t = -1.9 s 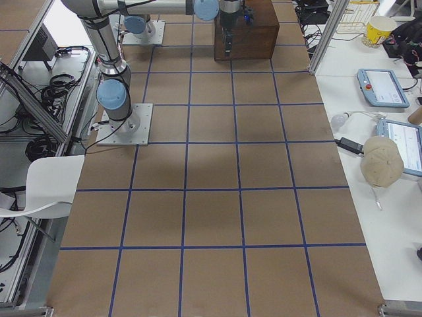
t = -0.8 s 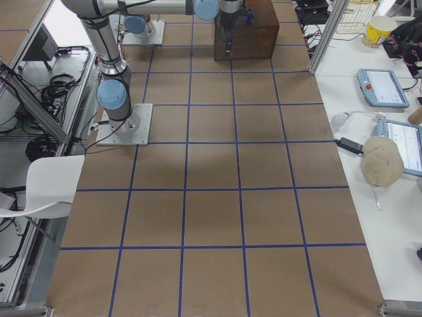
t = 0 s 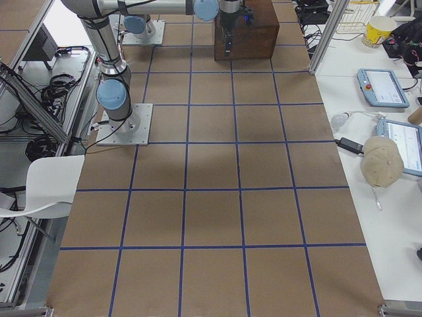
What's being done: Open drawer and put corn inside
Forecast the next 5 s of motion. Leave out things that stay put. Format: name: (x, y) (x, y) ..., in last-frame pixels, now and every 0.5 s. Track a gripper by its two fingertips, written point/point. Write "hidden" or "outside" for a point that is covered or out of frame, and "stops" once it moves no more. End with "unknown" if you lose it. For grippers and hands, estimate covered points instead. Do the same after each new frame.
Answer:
robot's left gripper: outside outside outside outside outside/(229, 1) (230, 2)/(230, 6) (230, 6)/(230, 9) (230, 9)/(230, 12) (230, 12)/(231, 14) stops

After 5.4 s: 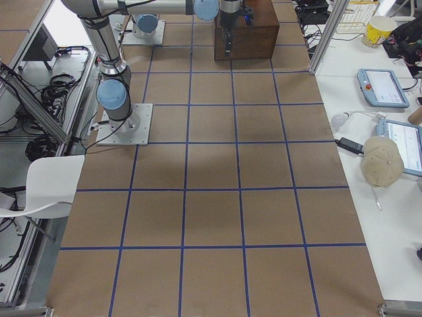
robot's left gripper: (230, 15)/(231, 17) (230, 15)/(231, 17) (231, 14)/(233, 16) (231, 12)/(232, 15) (230, 10)/(232, 13) (229, 8)/(231, 11) (228, 7)/(230, 9) (228, 6)/(230, 9) (227, 4)/(230, 7) (228, 2)/(230, 5) outside/(227, 1)

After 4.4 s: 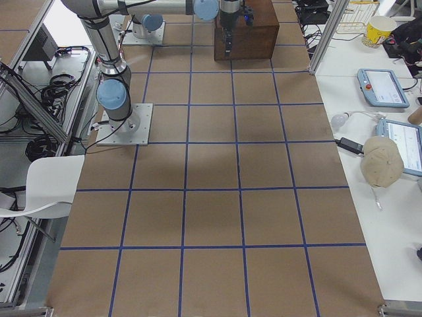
robot's left gripper: (228, 3)/(230, 6) outside/(228, 2) outside/(222, 1) (218, 2)/(214, 6) (215, 7)/(211, 11) (215, 8)/(211, 12) (215, 8)/(213, 10) (218, 3)/(216, 6) outside outside outside

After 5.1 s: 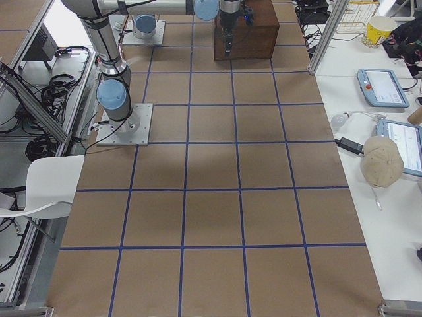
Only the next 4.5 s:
robot's left gripper: outside (233, 5)/(234, 7) (230, 9)/(231, 11) (229, 8)/(230, 11) (230, 1)/(232, 7) outside/(232, 2) outside/(225, 1) outside stops

